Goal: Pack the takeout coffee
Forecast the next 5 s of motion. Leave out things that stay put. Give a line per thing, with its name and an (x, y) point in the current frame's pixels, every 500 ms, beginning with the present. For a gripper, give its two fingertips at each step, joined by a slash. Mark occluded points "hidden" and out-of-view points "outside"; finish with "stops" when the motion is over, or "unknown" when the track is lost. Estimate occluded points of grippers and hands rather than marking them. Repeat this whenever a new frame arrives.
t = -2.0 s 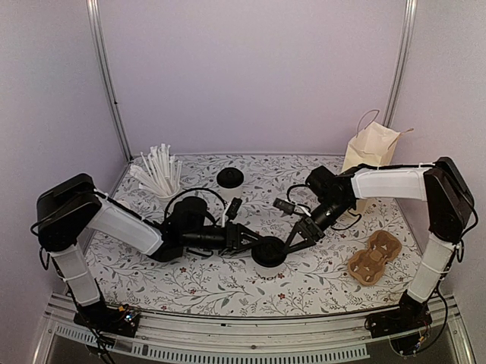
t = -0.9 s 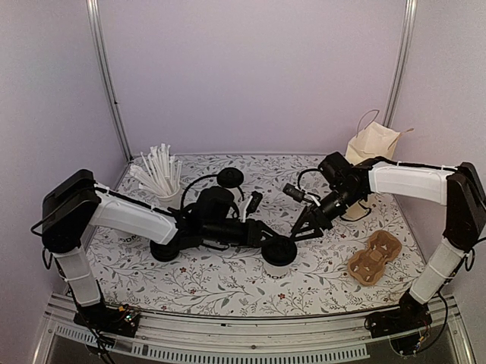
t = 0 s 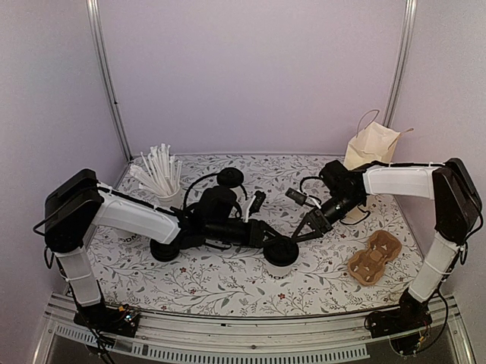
robot's left gripper: (272, 241)/(279, 241) (272, 241)/(279, 241) (272, 241)/(280, 241) (272, 241)/(280, 241) (267, 232)/(282, 234) (251, 228)/(267, 231) (246, 258)/(259, 256) (255, 260)/(265, 257) (260, 259)/(267, 256) (259, 267)/(264, 263) (260, 261)/(270, 259)
robot's right gripper: (294, 241)/(295, 238) (298, 244)/(299, 242) (297, 247)/(298, 247) (296, 246)/(298, 246) (301, 243)/(303, 239) (302, 244)/(303, 232) (290, 265)/(283, 232) (286, 266)/(280, 236) (284, 265)/(279, 237) (282, 268)/(277, 240) (280, 265)/(278, 238)

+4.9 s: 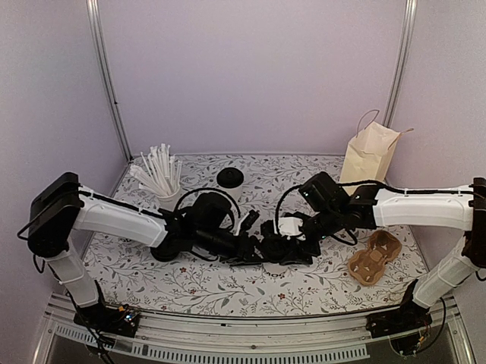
white coffee cup with black lid: (276, 256) (279, 256) (284, 259) (287, 258) (289, 257) (289, 256) (297, 256) (305, 256) (307, 259) stops
robot's left gripper: (261, 261)/(271, 259) (254, 251)/(266, 250) (255, 245)/(266, 244) (263, 252)/(273, 250) (266, 253)/(274, 251) (268, 255)/(275, 253) (271, 251)/(278, 249) (264, 249)/(273, 248) (260, 230)/(272, 231) (258, 229)/(271, 235) (261, 231)/(274, 237)
robot's right gripper: (281, 265)/(278, 238) (281, 271)/(279, 238) (287, 271)/(285, 239) (286, 269)/(284, 238) (284, 261)/(284, 237) (283, 263)/(283, 239) (274, 267)/(273, 240) (288, 269)/(287, 238) (289, 268)/(286, 236) (317, 245)/(318, 215) (321, 260)/(322, 231)

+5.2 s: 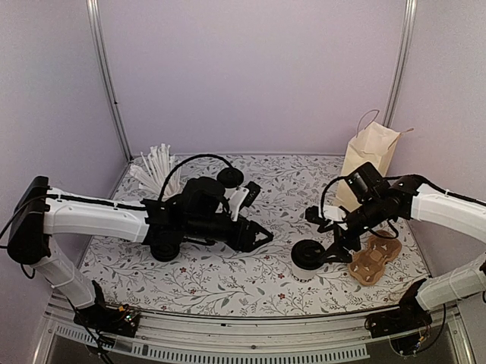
white coffee cup with black lid: (308, 260) (304, 258) (299, 256) (284, 207) (269, 185) stops
cream paper bag with handles: (365, 170) (365, 170) (365, 170) (365, 170) (365, 170) (365, 170) (365, 170) (365, 170) (365, 170) (353, 175) (329, 186)
robot's left gripper: (259, 231)/(272, 238) (257, 233)/(270, 239) (252, 233)/(266, 240) (233, 219)/(247, 225) (202, 223)/(217, 227) (194, 223)/(209, 226) (193, 223)/(210, 226) (191, 222)/(211, 225) (198, 224)/(216, 228) (196, 228)/(214, 231) (195, 227)/(213, 230)
robot's right gripper: (320, 261)/(319, 232) (313, 263)/(312, 239) (306, 258)/(305, 237) (288, 209)/(292, 192) (271, 182)/(279, 169) (271, 182)/(282, 169) (279, 175)/(292, 159) (332, 156)/(345, 138) (359, 158)/(372, 144) (363, 157)/(363, 157) (333, 169)/(333, 169)

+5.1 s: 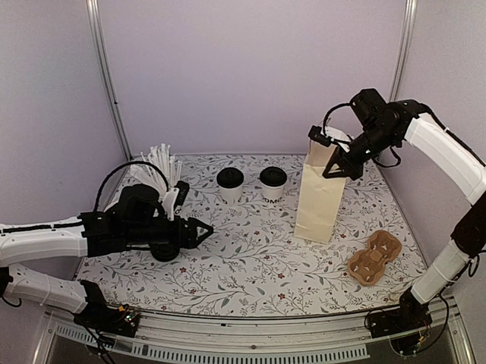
cream paper bag with handles: (323, 189) (317, 190) (311, 191) (301, 196) (286, 207) (276, 219) (271, 223) stops
brown cardboard cup carrier: (374, 258) (374, 258) (374, 258) (374, 258) (374, 258) (374, 258) (374, 258) (369, 238) (364, 222) stops
robot's left gripper: (194, 226)/(212, 230) (209, 193)/(229, 196) (267, 155)/(290, 158) (286, 162)/(292, 163) (273, 166)/(273, 166) (249, 182)/(250, 182) (241, 185)/(249, 192) (232, 173)/(240, 181) (223, 170)/(232, 177) (215, 168)/(226, 175) (209, 169)/(220, 175)
robot's right gripper: (325, 175)/(325, 175) (305, 169)/(305, 156) (360, 138)/(369, 122) (363, 146)/(375, 132) (363, 161)/(377, 149) (371, 232)/(379, 215) (382, 241)/(388, 221) (365, 210)/(373, 192) (354, 197)/(366, 182) (368, 205)/(382, 199) (353, 203)/(365, 200)

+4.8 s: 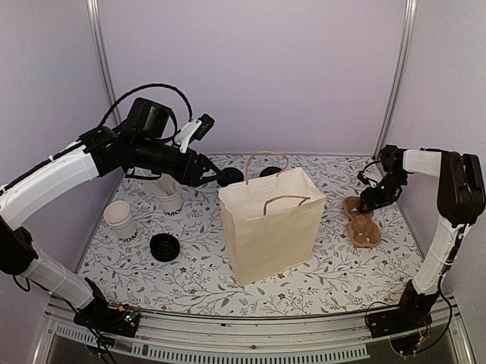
brown cardboard cup carrier: (362, 222) (358, 221) (358, 221) (358, 221) (358, 221) (359, 221) (359, 212) (345, 164) (329, 142) (332, 226) (339, 241)
robot's left gripper: (209, 169)/(221, 175) (204, 167)/(217, 173) (186, 156)/(201, 156) (182, 158)/(198, 157) (181, 161)/(197, 161) (179, 165)/(194, 165) (181, 165)/(195, 164) (202, 159)/(213, 159) (230, 173)/(241, 176) (238, 180)/(249, 183) (233, 173)/(245, 176)
robot's right gripper: (361, 211)/(373, 208) (354, 201)/(366, 197) (351, 218)/(361, 212) (353, 221)/(363, 216) (352, 219)/(362, 214) (354, 219)/(363, 215) (355, 211)/(363, 208) (349, 142)/(355, 138) (325, 125)/(326, 114) (315, 129)/(316, 122) (349, 202)/(355, 188)

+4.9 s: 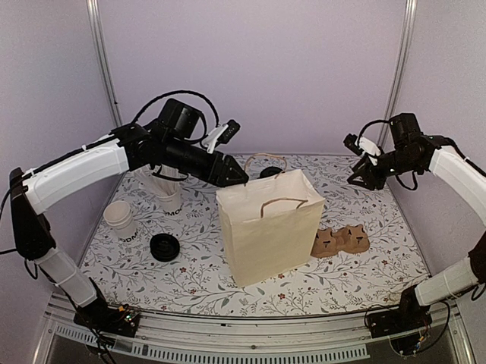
brown cardboard cup carrier: (339, 241) (339, 241) (339, 241) (339, 241) (345, 226) (366, 158) (366, 102) (355, 108) (355, 104) stops
robot's left gripper: (236, 177)/(248, 180) (222, 150)/(234, 155) (215, 150)/(227, 156) (213, 153)/(225, 159) (212, 151)/(224, 157) (221, 124)/(232, 131) (269, 97)/(279, 104) (318, 90)/(328, 98) (335, 96)/(347, 106) (340, 99)/(352, 109) (342, 100)/(352, 108)
robot's right gripper: (348, 182)/(353, 171) (357, 234)/(359, 208) (357, 246)/(354, 221) (355, 249)/(352, 229) (359, 238)/(358, 224) (383, 180)/(385, 167) (371, 126)/(367, 114) (361, 137)/(349, 127) stops

